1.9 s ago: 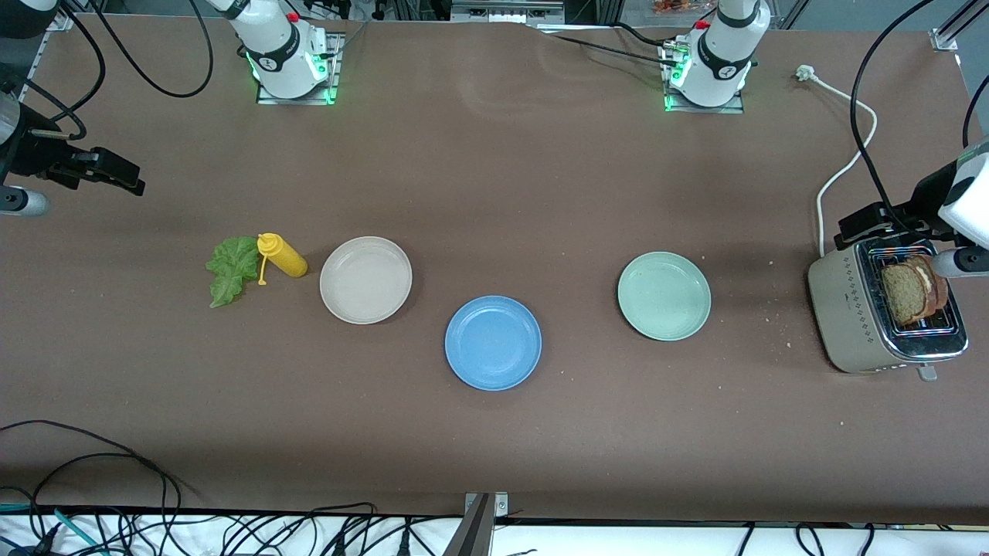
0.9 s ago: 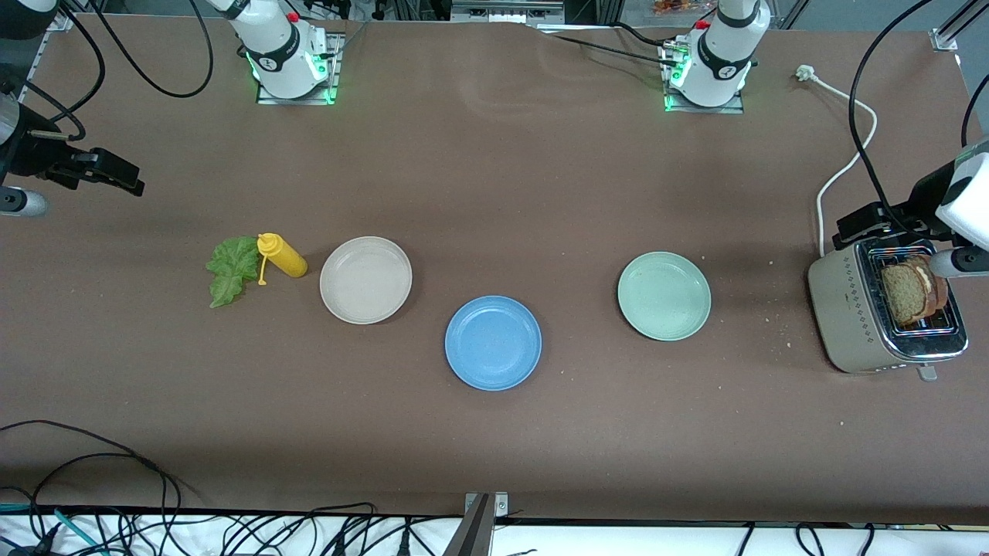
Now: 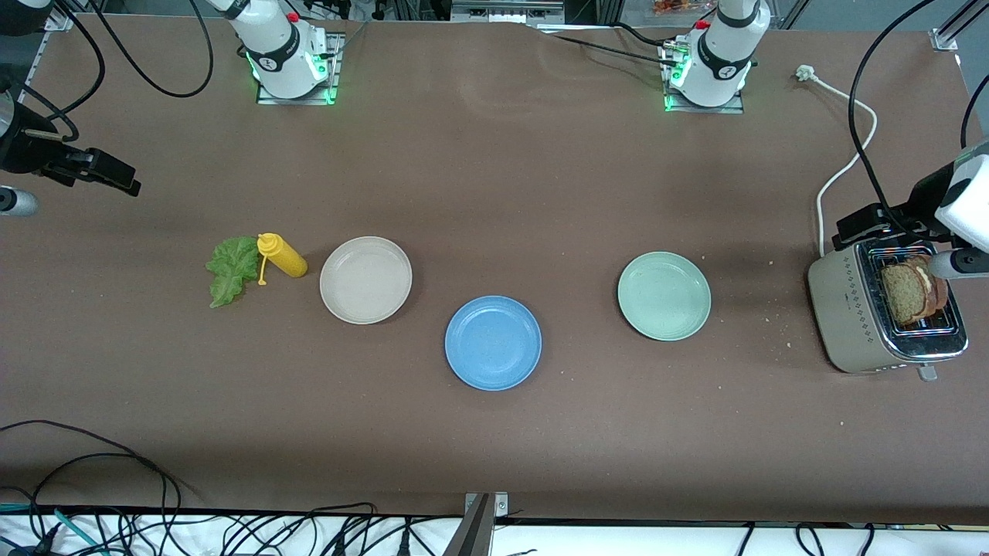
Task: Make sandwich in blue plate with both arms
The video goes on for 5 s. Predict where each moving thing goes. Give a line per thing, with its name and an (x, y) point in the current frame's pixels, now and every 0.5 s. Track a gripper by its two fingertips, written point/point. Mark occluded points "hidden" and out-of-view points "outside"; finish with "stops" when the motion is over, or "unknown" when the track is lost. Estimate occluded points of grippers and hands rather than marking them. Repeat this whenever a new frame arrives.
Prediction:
robot's left gripper: (836, 243)/(895, 241) (838, 244)/(898, 241) (838, 244)/(898, 240) (838, 241)/(897, 238) (842, 242)/(902, 237) (871, 242)/(929, 235) (912, 244)/(967, 238) (903, 264)/(955, 256) (899, 267)/(939, 262) (892, 264)/(930, 259) (891, 268)/(931, 264)

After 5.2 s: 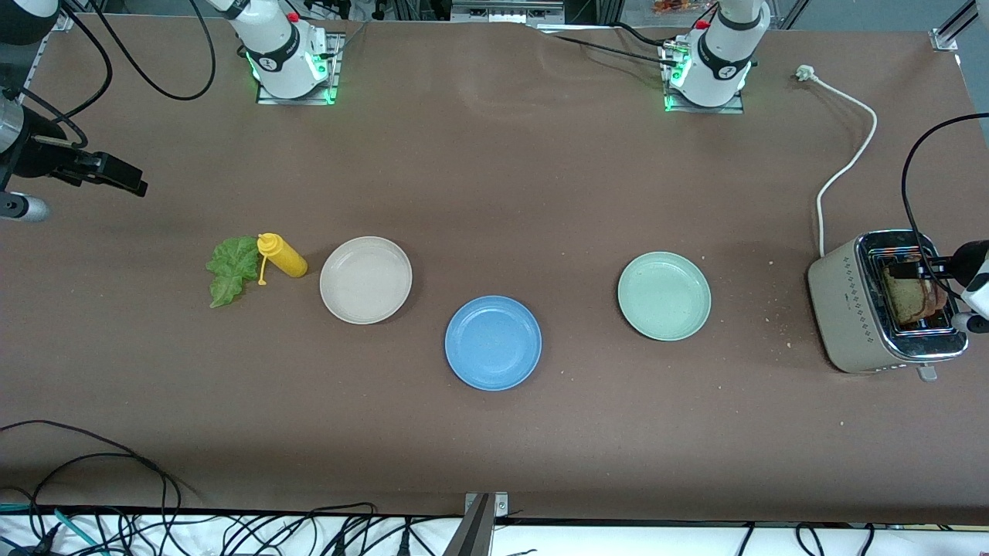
bread slice: (901, 295) (901, 295) (901, 295) (901, 295) (901, 295) (901, 294) (902, 293) (904, 287) (903, 276) (902, 265) (871, 260)
robot's left gripper: (893, 270)/(934, 266) (900, 280)/(942, 278) (897, 285)/(938, 284) (892, 285)/(932, 284) (893, 284)/(933, 284) (898, 282)/(938, 282) (903, 281)/(939, 282) (908, 283)/(916, 283) (921, 285)/(928, 285) (944, 254)/(950, 254) (882, 233)/(887, 232)

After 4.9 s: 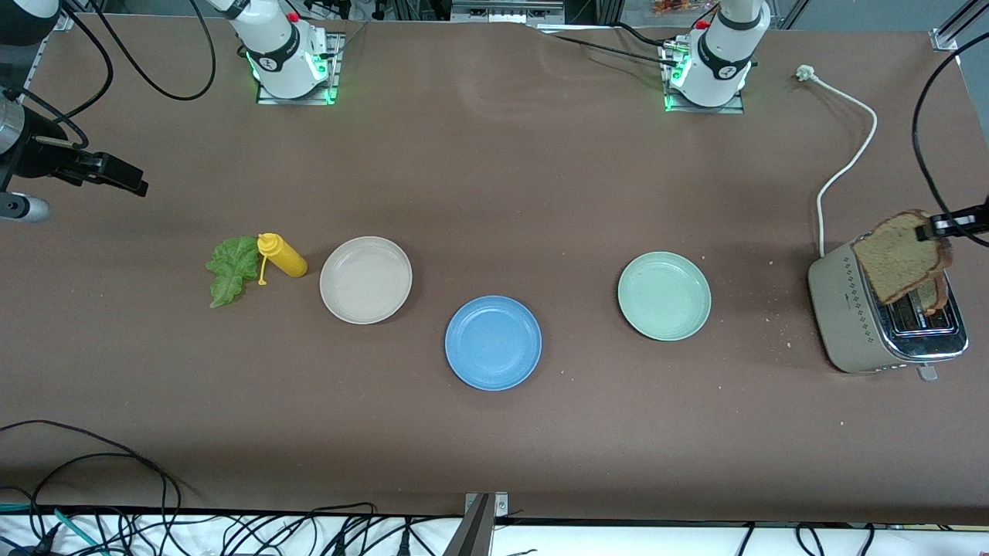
bread slice: (901, 256) (797, 270) (693, 283) (607, 297) (561, 315) (515, 333) (487, 346) (482, 346) (485, 350) (488, 348) (493, 344)
robot's left gripper: (914, 233)/(919, 232) (807, 232)/(811, 231) (699, 259)/(702, 257) (587, 273)/(590, 270) (523, 295)/(526, 293) (498, 316)/(501, 314) (489, 327)/(491, 324) (484, 327)/(487, 325) (487, 331)/(490, 328) (484, 340)/(502, 324) (497, 333)/(526, 314)

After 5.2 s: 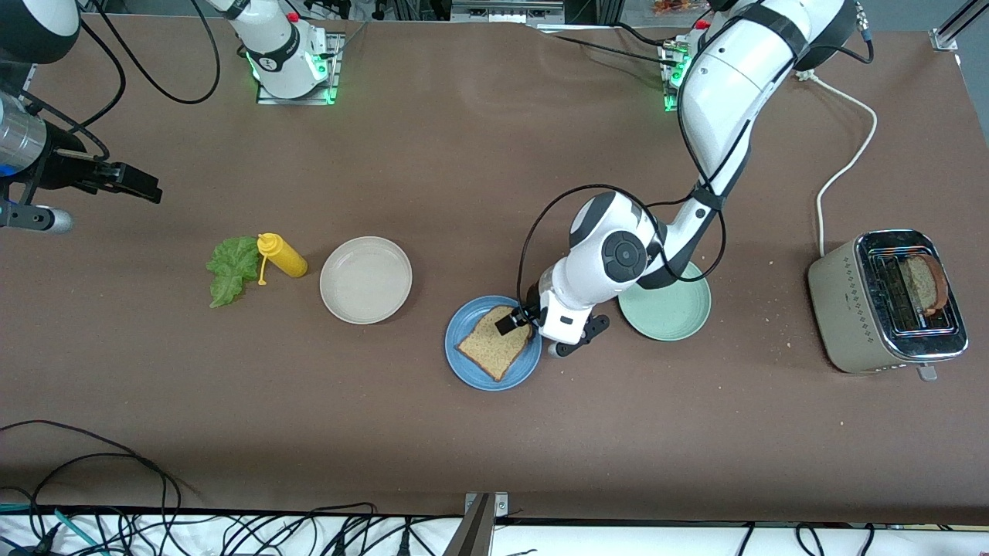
green lettuce leaf: (233, 269) (233, 269) (233, 269) (233, 269) (233, 269) (233, 269) (233, 269) (225, 269) (212, 269) (188, 260) (177, 239)
robot's left gripper: (500, 327)/(532, 308) (552, 310)/(589, 289) (677, 319)/(716, 290) (767, 299)/(813, 271) (838, 282)/(890, 259) (874, 276)/(927, 259) (852, 273)/(903, 259) (863, 266)/(917, 253) stops
robot's right gripper: (98, 188)/(156, 197) (106, 188)/(164, 196) (118, 186)/(175, 193) (120, 197)/(175, 205) (133, 213)/(184, 222) (166, 239)/(209, 249) (201, 267)/(239, 276) (209, 280)/(230, 284) (214, 288)/(215, 288) (179, 278)/(180, 278) (156, 255)/(157, 256)

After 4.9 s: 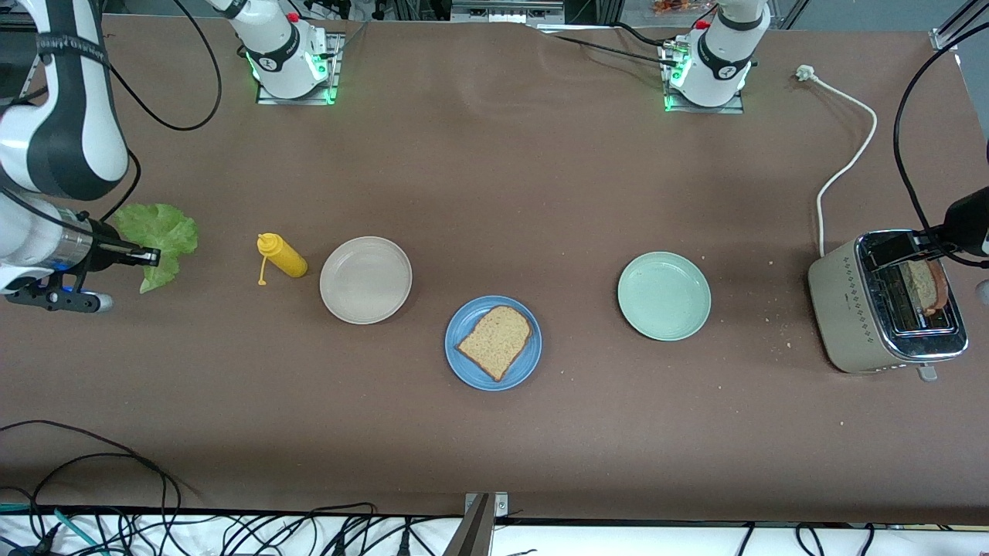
green lettuce leaf: (156, 241) (232, 235) (341, 252) (438, 297) (491, 328) (500, 336) stops
robot's right gripper: (154, 261)/(155, 261) (208, 250)/(210, 250) (333, 271)/(335, 271) (426, 317)/(426, 318) (476, 344)/(476, 345) (481, 342)/(485, 359) (438, 330)/(454, 367) (351, 294)/(388, 324) (256, 269)/(306, 285) (176, 221)/(230, 222) (174, 210)/(212, 192)

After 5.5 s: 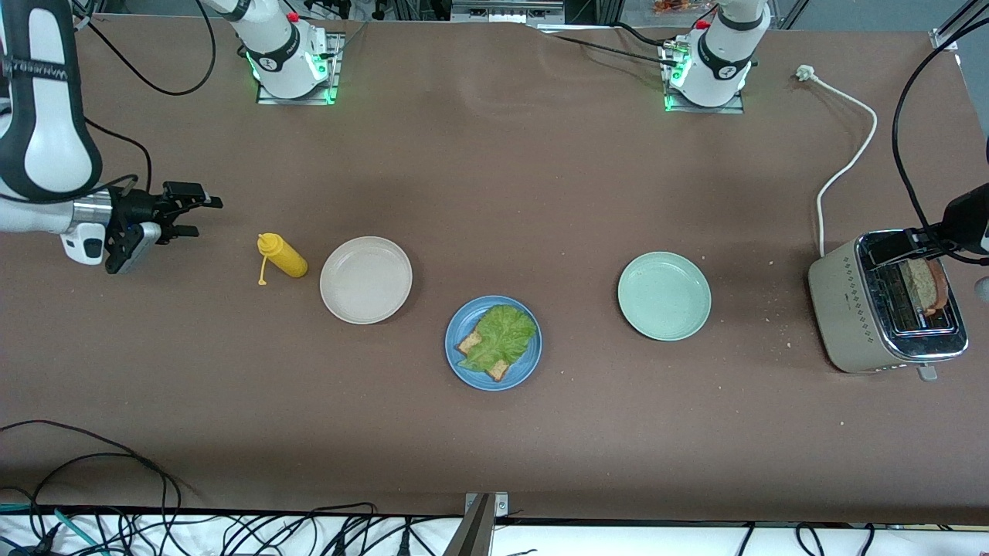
robot's right gripper: (198, 231)/(220, 204) (235, 241)/(241, 212) (242, 249)/(245, 219) (241, 253)/(244, 223) (236, 254)/(239, 226) (239, 253)/(241, 227) (236, 257)/(239, 229) (238, 263)/(243, 234) (240, 268)/(250, 235) (242, 272)/(253, 234) (246, 280)/(259, 241)

